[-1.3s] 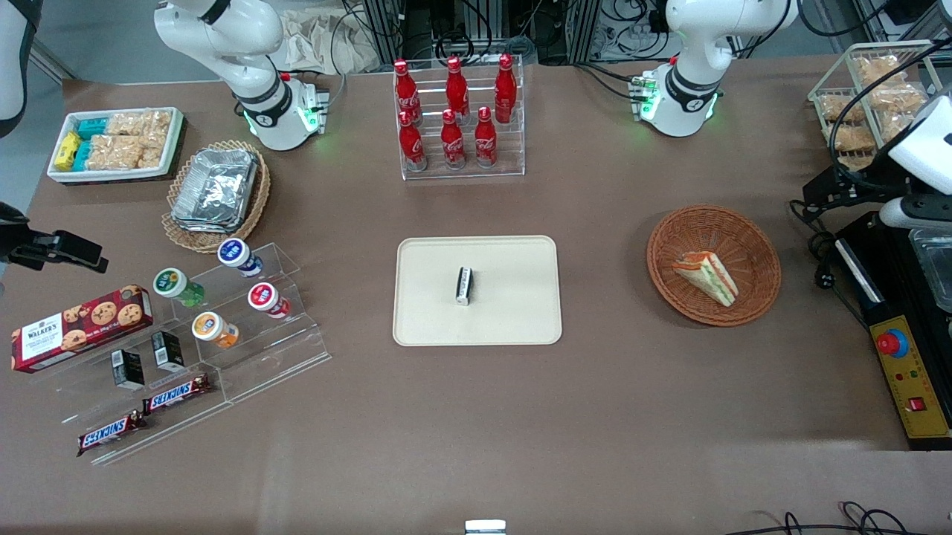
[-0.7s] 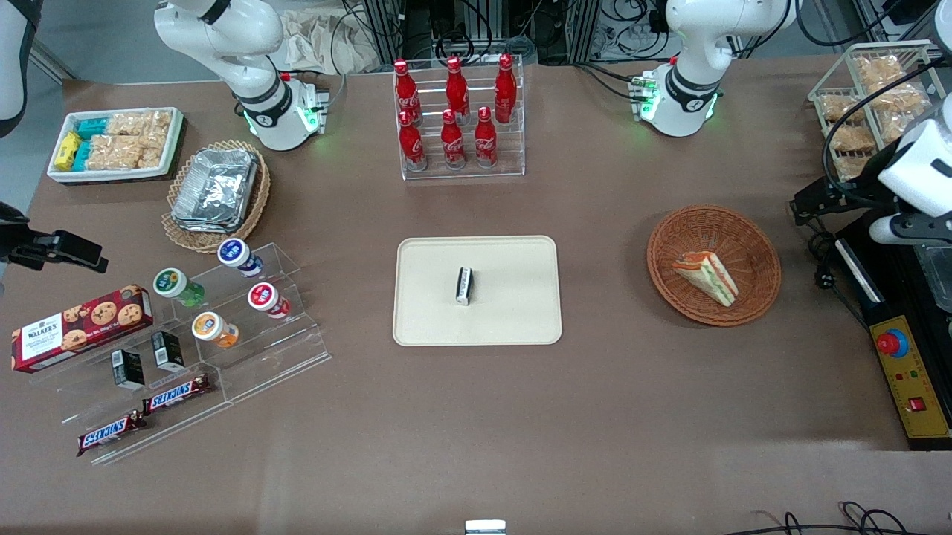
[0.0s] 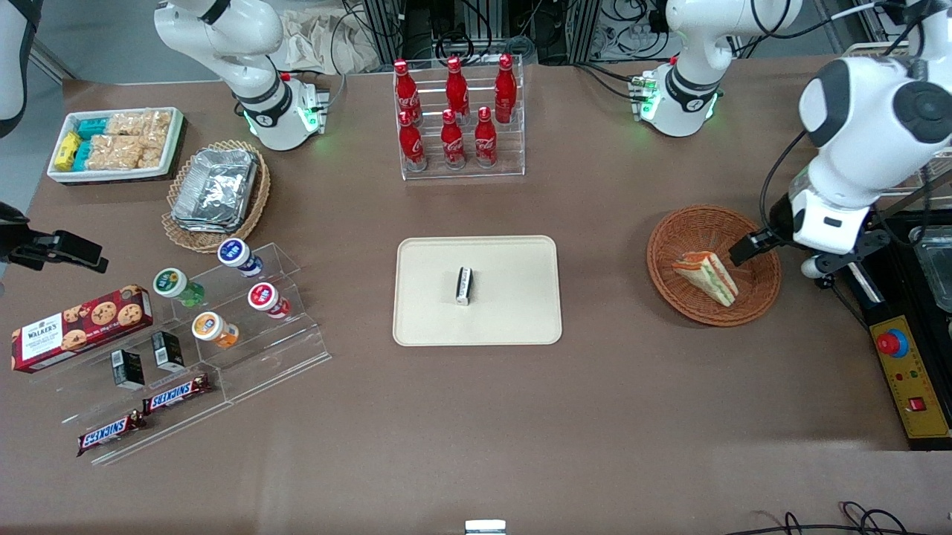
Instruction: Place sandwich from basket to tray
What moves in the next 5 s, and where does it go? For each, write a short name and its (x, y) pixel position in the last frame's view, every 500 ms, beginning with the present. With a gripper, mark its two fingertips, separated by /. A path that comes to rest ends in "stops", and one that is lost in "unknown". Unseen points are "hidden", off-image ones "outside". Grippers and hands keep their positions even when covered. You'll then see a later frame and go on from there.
triangular sandwich: (708, 276) (708, 276) (709, 277) (710, 279) (715, 278) (727, 272) (657, 282) (588, 292) (537, 303) stops
gripper: (734, 264)/(773, 245) (718, 280)/(744, 253) (701, 279)/(724, 253) (697, 281)/(711, 262) (704, 280)/(712, 270) (732, 260)/(740, 255) (717, 248)/(728, 244) (587, 263)/(598, 262) (526, 289)/(535, 289) (524, 294)/(535, 294) (511, 287)/(547, 287)

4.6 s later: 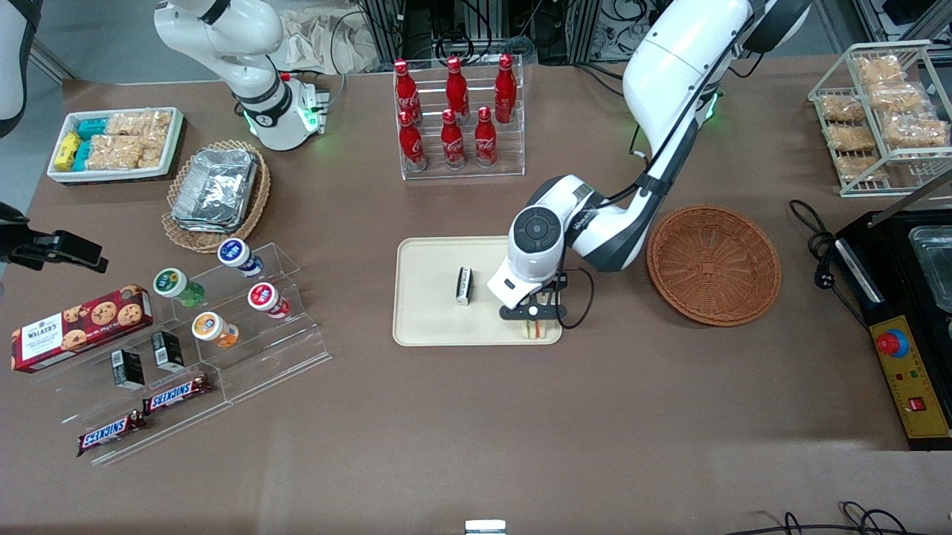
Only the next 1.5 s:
gripper: (521, 293)/(540, 292) (509, 289)/(549, 288) (535, 296)/(581, 291) (627, 273)/(682, 265)

